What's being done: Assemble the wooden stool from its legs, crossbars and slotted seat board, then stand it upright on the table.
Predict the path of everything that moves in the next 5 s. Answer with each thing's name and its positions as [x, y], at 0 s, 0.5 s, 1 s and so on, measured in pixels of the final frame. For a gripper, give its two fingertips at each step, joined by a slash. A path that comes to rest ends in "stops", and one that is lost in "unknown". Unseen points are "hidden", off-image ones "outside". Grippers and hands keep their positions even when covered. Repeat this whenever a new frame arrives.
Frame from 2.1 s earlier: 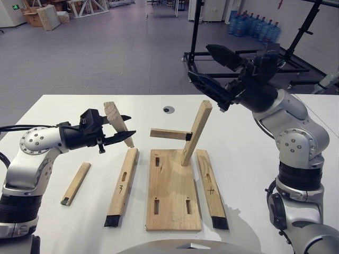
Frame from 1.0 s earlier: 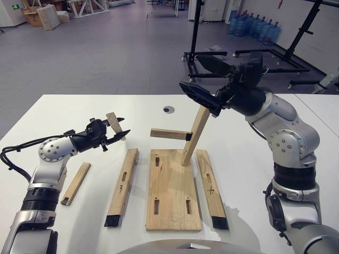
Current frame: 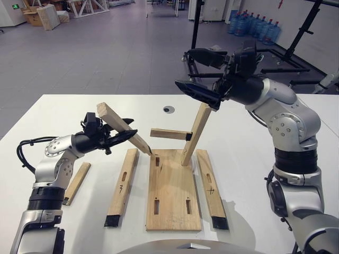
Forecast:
wooden leg 1: [126, 130] [137, 139] [139, 139] [140, 140] [140, 142] [140, 141] [140, 140] [141, 138] [142, 136] stops
left gripper: [134, 120]/[138, 130] [147, 129]/[149, 141] [150, 132]/[152, 144] [151, 133]/[152, 145] [151, 134]/[152, 146] [151, 133]/[152, 144] [150, 130]/[152, 141] [151, 128]/[153, 138] [151, 127]/[153, 137] [153, 129]/[154, 138] [154, 130]/[155, 140]
right gripper: [187, 51]/[175, 81] [184, 51]/[173, 83] [183, 54]/[174, 85] [190, 61]/[180, 90] [197, 69]/[185, 96] [196, 70]/[185, 98] [193, 69]/[183, 99] [187, 79]/[179, 108] [183, 88]/[178, 117] [182, 96]/[179, 126] [181, 104]/[181, 134]

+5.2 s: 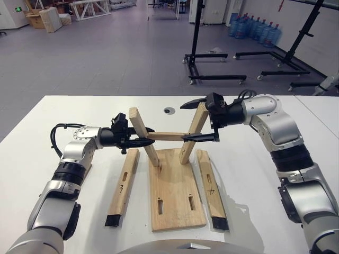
slotted wooden seat board: [174, 187] [175, 187] [174, 188] [174, 189] [172, 189] [159, 197] [175, 194] [175, 188] stops
wooden leg 1: [144, 138] [147, 139] [146, 140] [147, 139] [145, 139] [135, 142] [153, 141] [150, 137] [148, 135] stops
wooden leg marked 2: [194, 132] [199, 135] [197, 136] [199, 137] [197, 137] [187, 145] [204, 143] [199, 135] [196, 132] stops
wooden crossbar with black tip: [169, 137] [172, 138] [171, 141] [173, 141] [171, 142] [160, 148] [178, 147] [174, 140] [171, 137] stops
left gripper: [155, 131]/[155, 141] [157, 132]/[158, 143] [157, 134]/[157, 145] [157, 134]/[157, 145] [156, 135]/[156, 146] [147, 139]/[145, 150] [164, 138]/[164, 149] [155, 136]/[156, 149] [125, 152]/[131, 164] [83, 177]/[98, 185] [73, 189]/[87, 193]
right gripper: [180, 107]/[181, 138] [189, 56]/[179, 88] [159, 99]/[152, 129] [173, 83]/[153, 111] [245, 97]/[234, 104] [184, 127]/[184, 144] [213, 97]/[188, 102] [237, 81]/[209, 87] [239, 79]/[211, 85] [235, 80]/[206, 88] [238, 79]/[209, 87]

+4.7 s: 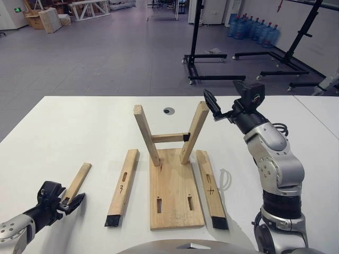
wooden crossbar with black tip: [76, 184] [89, 174] [121, 128] [158, 90] [170, 98] [170, 89] [175, 89] [208, 85] [221, 150] [227, 170] [225, 165]
left gripper: [67, 188]/[85, 193] [82, 179]/[93, 183] [111, 139]/[117, 147] [142, 106]/[147, 118] [154, 104]/[161, 116] [155, 92]/[161, 104] [153, 95]/[159, 108] [143, 99]/[154, 116] [134, 108]/[148, 123] [135, 114]/[148, 129] [138, 116]/[151, 131]
right gripper: [234, 80]/[204, 89] [247, 68]/[219, 74] [228, 66]/[213, 75] [175, 85]/[177, 97] [173, 75]/[172, 78] [179, 67]/[176, 68] [193, 64]/[189, 64] [234, 59]/[229, 61] [230, 130]/[226, 130] [234, 152]/[229, 152] [232, 148]/[228, 148]

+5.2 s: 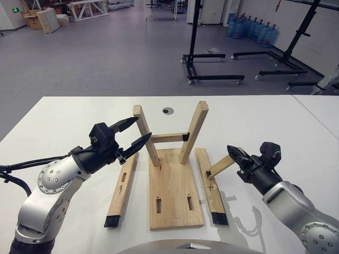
wooden crossbar with black tip: [225, 164] [226, 165] [226, 164] [226, 156] [229, 150] [231, 150] [231, 149] [227, 150] [220, 151] [201, 162] [197, 165]
wooden leg marked 4: [210, 185] [210, 184] [213, 183] [218, 175] [225, 169] [226, 168] [226, 168] [225, 168] [224, 167] [220, 168] [219, 168]
left gripper: [139, 117]/[152, 132] [139, 119]/[152, 134] [140, 120]/[153, 135] [143, 121]/[155, 137] [141, 120]/[154, 135] [139, 118]/[151, 133] [136, 116]/[149, 131] [136, 115]/[149, 129] [133, 117]/[146, 131] stops
right gripper: [232, 146]/[227, 146] [234, 149]/[229, 149] [233, 147]/[227, 147] [232, 139]/[226, 139] [234, 134]/[225, 135] [239, 124]/[225, 126] [241, 90]/[233, 92] [235, 123]/[222, 124] [241, 144]/[221, 146] [241, 152]/[220, 161] [237, 171]/[220, 177]

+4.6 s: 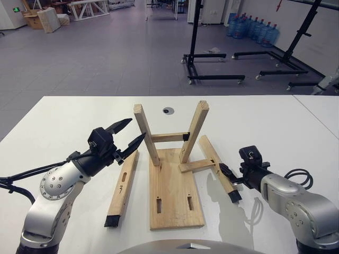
slotted wooden seat board: [174, 186] [174, 186] [173, 179] [173, 174] stops
wooden leg 1: [147, 135] [147, 135] [142, 133] [138, 132] [138, 132] [138, 132] hidden hidden hidden hidden [138, 132]
wooden leg marked 2: [194, 133] [194, 133] [185, 125] [179, 119] stops
wooden crossbar with black tip: [169, 138] [169, 138] [163, 132] [158, 129] stops
wooden crossbar with black tip: [197, 165] [197, 165] [212, 138] [242, 81] [263, 67] [240, 93] [213, 107] [198, 111] [182, 114] [176, 123] [177, 135]
wooden leg marked 4: [219, 168] [219, 168] [231, 142] [237, 90] [201, 72] [164, 95] [149, 107] [139, 106] [129, 105] [130, 117] [138, 139]
left gripper: [132, 119]/[146, 132] [132, 119]/[146, 133] [130, 116]/[143, 130] [132, 114]/[143, 130] [144, 97]/[137, 116] [161, 83]/[139, 102] [162, 80]/[140, 96] [154, 78]/[135, 91] [145, 76]/[130, 86] [143, 89]/[135, 98] [145, 113]/[147, 122]
right gripper: [240, 152]/[219, 164] [236, 175]/[220, 181] [240, 155]/[231, 157] [242, 118]/[234, 117] [220, 120]/[212, 121] [196, 141]/[188, 145] [188, 146]/[179, 151] [186, 145]/[177, 148] [185, 143]/[175, 146] [190, 138]/[180, 142] [202, 131]/[191, 139]

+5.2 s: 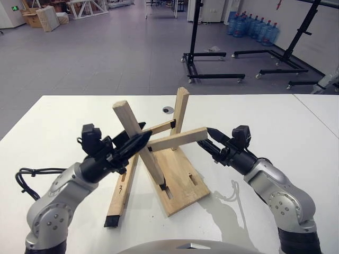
slotted wooden seat board: [173, 174] [173, 174] [172, 171] [170, 166] [168, 161] [168, 156] stops
wooden leg 1: [138, 132] [138, 132] [139, 128] [141, 122] [143, 117] [142, 113] [146, 113] stops
wooden leg marked 2: [179, 119] [179, 119] [180, 118] [181, 115] [183, 113] [181, 109] [185, 110] stops
wooden crossbar with black tip: [158, 129] [158, 129] [159, 126] [161, 122] [163, 118] [161, 114] [165, 114] stops
wooden crossbar with black tip: [177, 140] [180, 148] [179, 153] [176, 154] [174, 155] [173, 147] [175, 153] stops
wooden leg marked 4: [142, 148] [150, 158] [151, 161] [148, 159] [144, 158] [146, 150] [147, 154] stops
left gripper: [146, 123]/[152, 131] [151, 134]/[159, 140] [153, 140]/[161, 147] [152, 142]/[158, 153] [151, 145]/[156, 158] [153, 139]/[157, 151] [156, 146]/[158, 160] [157, 147]/[157, 160] [142, 149]/[145, 165] [126, 155]/[137, 168] [119, 163]/[136, 169]
right gripper: [206, 128]/[195, 138] [211, 120]/[199, 126] [211, 116]/[198, 120] [208, 114]/[195, 118] [205, 112]/[192, 116] [203, 111]/[190, 115] [202, 111]/[190, 115] [201, 112]/[189, 116] [204, 110]/[191, 113] [208, 108]/[196, 111] [207, 108]/[195, 112]

